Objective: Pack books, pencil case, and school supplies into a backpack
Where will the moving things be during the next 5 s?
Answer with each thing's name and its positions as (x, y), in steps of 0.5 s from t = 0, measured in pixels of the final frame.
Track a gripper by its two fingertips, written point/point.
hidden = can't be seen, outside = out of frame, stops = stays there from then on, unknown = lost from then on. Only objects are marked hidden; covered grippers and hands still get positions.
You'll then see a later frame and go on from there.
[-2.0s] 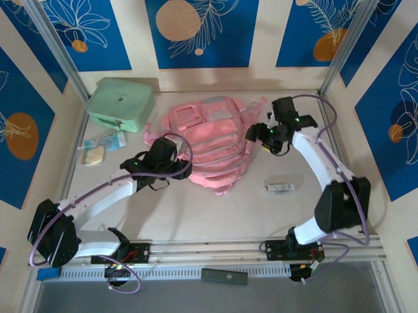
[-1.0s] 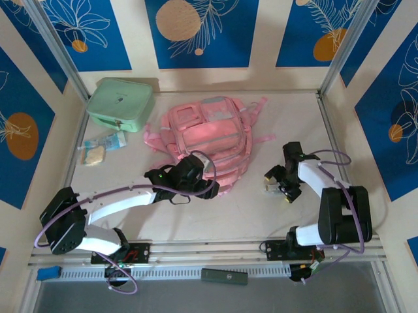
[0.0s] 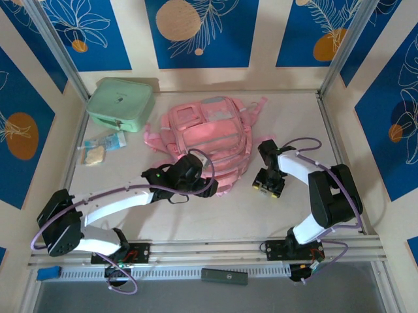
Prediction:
pink backpack: (208, 142) (208, 142) (208, 142) (208, 142) (207, 142) (206, 142) (206, 142) (206, 142) (206, 142) (210, 146) (214, 156)
small clear plastic case: (268, 183) (268, 182) (268, 182) (262, 178) (253, 174) (250, 173) (248, 172) (249, 172) (251, 170) (250, 163) (242, 154)
left gripper: (203, 172)/(207, 176) (203, 168)/(207, 172) (204, 165)/(208, 168) (206, 154)/(210, 158) (211, 148)/(215, 151) (203, 139)/(206, 142) (203, 144)/(207, 147) (204, 139)/(208, 142) (205, 137)/(209, 140) (211, 135)/(215, 138) (224, 139)/(228, 142)
right gripper: (255, 187)/(275, 197) (258, 184)/(274, 192) (261, 182)/(273, 187) (256, 177)/(267, 181) (248, 174)/(259, 178) (245, 173)/(256, 177) (244, 172)/(255, 176) (244, 172)/(255, 176) (246, 170)/(257, 174) (245, 164)/(256, 168) (235, 158)/(247, 163)

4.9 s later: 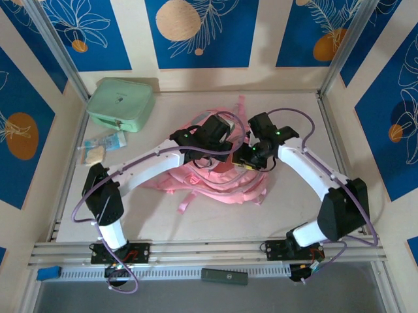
pink backpack: (214, 156) (213, 156) (214, 156) (214, 155) (215, 155) (215, 155) (215, 155) (214, 155) (213, 155) (212, 152) (209, 145)
small clear plastic case: (244, 155) (235, 153) hidden hidden hidden hidden hidden hidden hidden hidden hidden
left gripper: (224, 139)/(228, 142) (222, 138)/(226, 141) (212, 138)/(219, 144) (202, 139)/(211, 148) (191, 140)/(204, 151) (190, 150)/(197, 157) (189, 157)/(193, 161) (189, 157)/(193, 161) (189, 158)/(192, 161) (186, 152)/(191, 157) (181, 138)/(187, 146)
right gripper: (237, 158)/(248, 163) (227, 158)/(243, 164) (231, 161)/(244, 167) (234, 164)/(245, 170) (238, 168)/(246, 173) (217, 170)/(223, 175) (204, 172)/(209, 176) (204, 174)/(208, 177) (204, 175)/(208, 178) (209, 174)/(213, 178) (222, 170)/(225, 175)

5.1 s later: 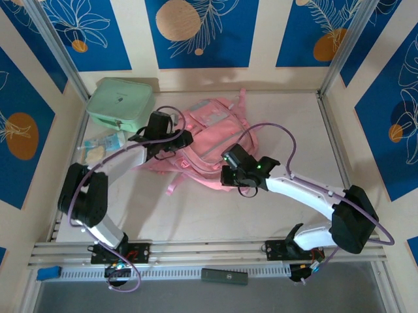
pink backpack: (208, 143) (208, 143) (208, 143) (207, 143) (207, 143) (207, 143) (207, 143) (205, 142) (204, 143) (208, 147) (219, 156)
left gripper: (180, 135)/(187, 143) (190, 151)/(195, 156) (198, 163)/(202, 166) (198, 161)/(201, 164) (197, 159)/(200, 162) (197, 158)/(199, 161) (196, 157)/(198, 160) (194, 156)/(196, 159) (192, 156)/(194, 159) (186, 153)/(191, 158) (176, 140)/(186, 149)
right gripper: (224, 170)/(228, 174) (222, 167)/(226, 172) (220, 165)/(223, 169) (215, 165)/(218, 168) (211, 164)/(214, 167) (208, 164)/(212, 167) (211, 163)/(214, 166) (211, 162)/(215, 165) (214, 161)/(217, 164) (217, 165)/(220, 169) (212, 177)/(216, 181)

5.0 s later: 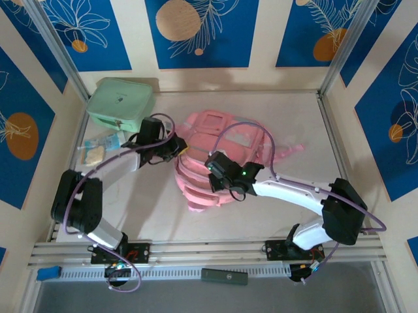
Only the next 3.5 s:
left gripper: (176, 140)/(186, 149) (182, 153)/(189, 160) (191, 162)/(195, 165) (179, 153)/(185, 159) (167, 144)/(176, 154) (135, 147)/(156, 153) (115, 161)/(146, 162) (125, 146)/(157, 154)
right gripper: (212, 177)/(216, 181) (209, 175)/(212, 179) (208, 175)/(211, 178) (222, 167)/(226, 171) (237, 160)/(242, 164) (261, 155)/(269, 159) (270, 159)/(285, 160) (259, 153)/(289, 153)

